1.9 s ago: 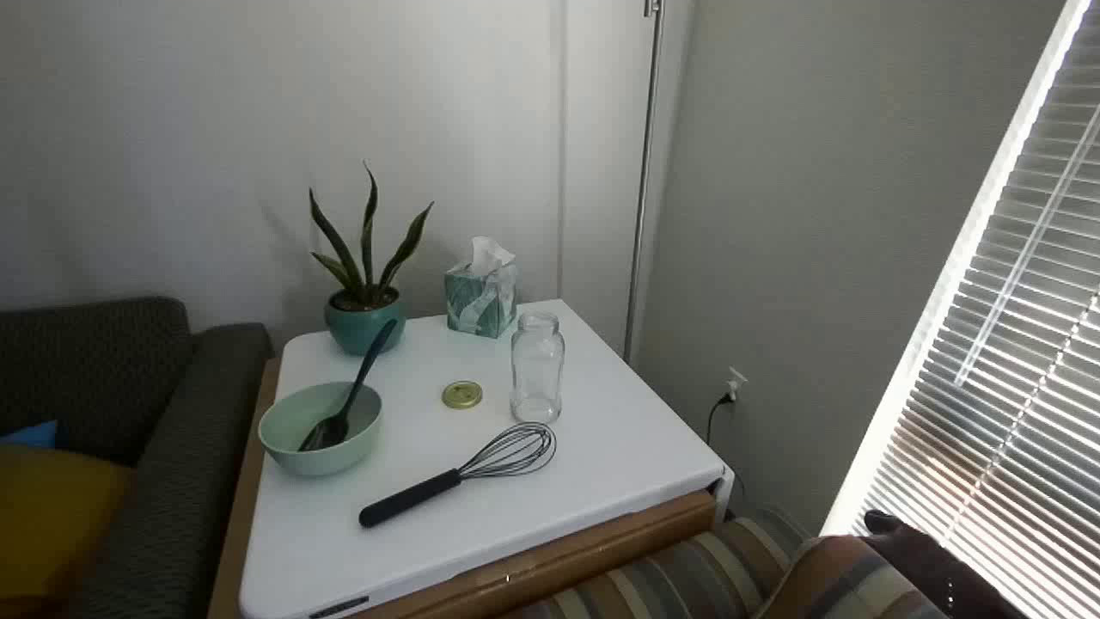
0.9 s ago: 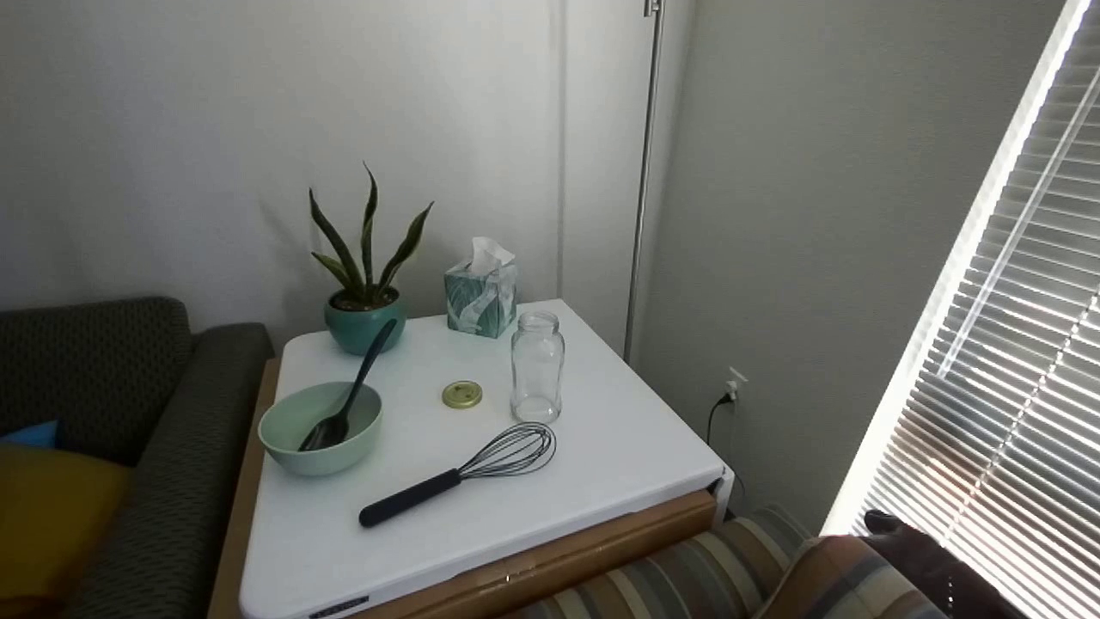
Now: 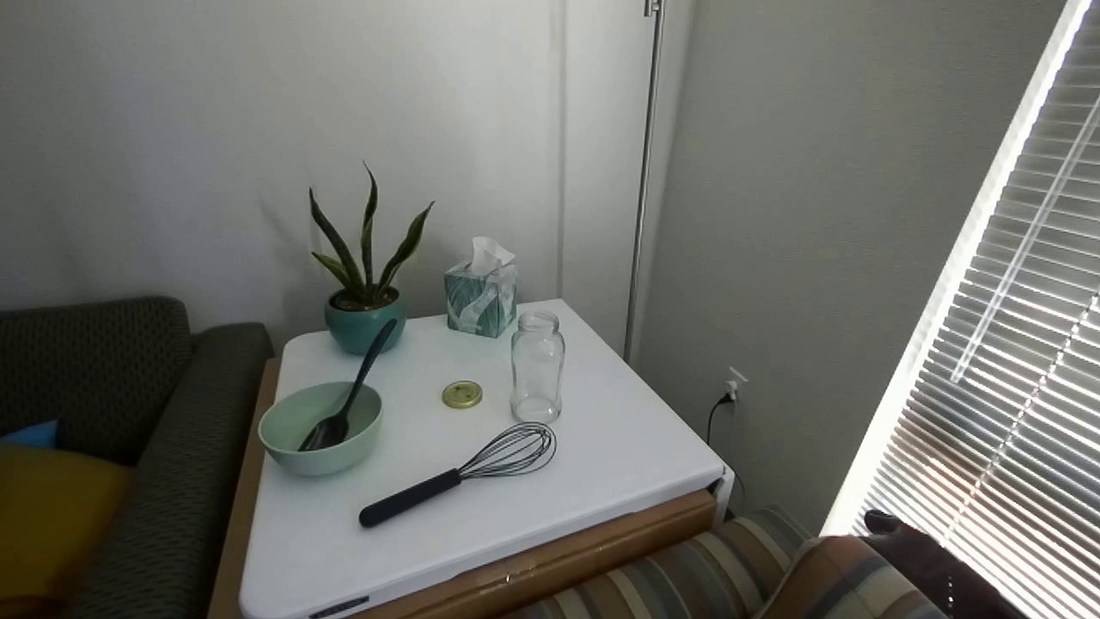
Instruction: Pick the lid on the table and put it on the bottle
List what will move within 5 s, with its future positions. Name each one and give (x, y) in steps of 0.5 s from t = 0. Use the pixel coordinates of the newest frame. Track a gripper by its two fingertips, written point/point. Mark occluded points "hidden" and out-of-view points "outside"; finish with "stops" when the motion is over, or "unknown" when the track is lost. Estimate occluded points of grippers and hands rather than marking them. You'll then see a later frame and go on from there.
gripper: outside (71, 124)/(125, 107) (47, 113)/(100, 97) (142, 212)/(145, 177) (312, 304)/(284, 265) (382, 345)/(365, 309) (384, 383)/(375, 347) (392, 375)/(384, 339) (429, 365)/(422, 330) (443, 369)/(425, 340) (462, 385)/(439, 360)

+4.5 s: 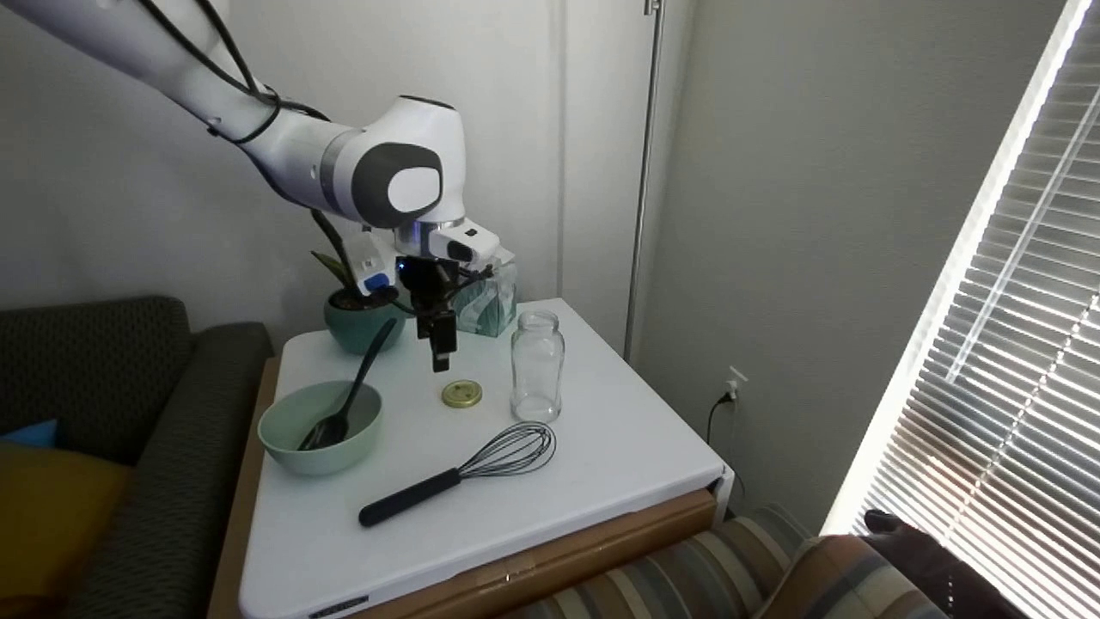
gold metal jar lid: (461, 394) (461, 394) (461, 394) (461, 394) (461, 394) (460, 366) (459, 337) (443, 273) (463, 230) (503, 220) (529, 254)
gripper: (442, 368)/(426, 339) (462, 385)/(439, 359) (466, 395)/(444, 370) (471, 400)/(447, 376) (477, 405)/(453, 381) (481, 398)/(464, 379) (480, 350)/(460, 336) (463, 275)/(439, 267) (482, 222)/(455, 219) (531, 219)/(502, 216) (555, 252)/(527, 246)

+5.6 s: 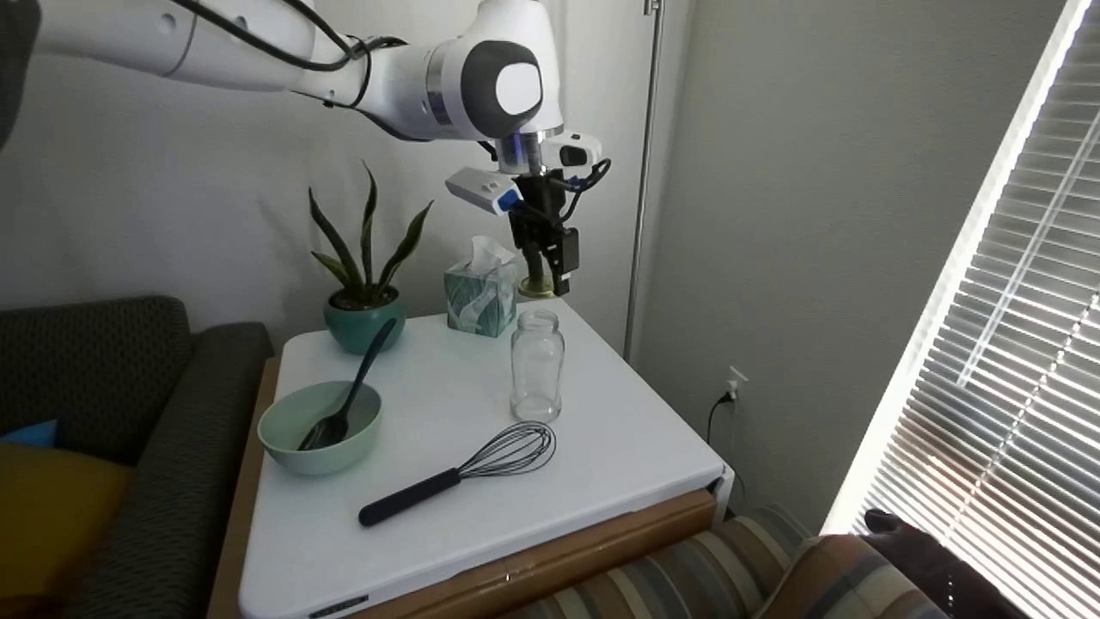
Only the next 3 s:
gold metal jar lid: (540, 287) (540, 300) (538, 315) stops
gripper: (562, 292)/(538, 279) (562, 308)/(540, 292) (559, 324)/(538, 307) (561, 330)/(542, 312) (565, 325)/(539, 300) (528, 244)/(500, 228) (512, 217)/(484, 204)

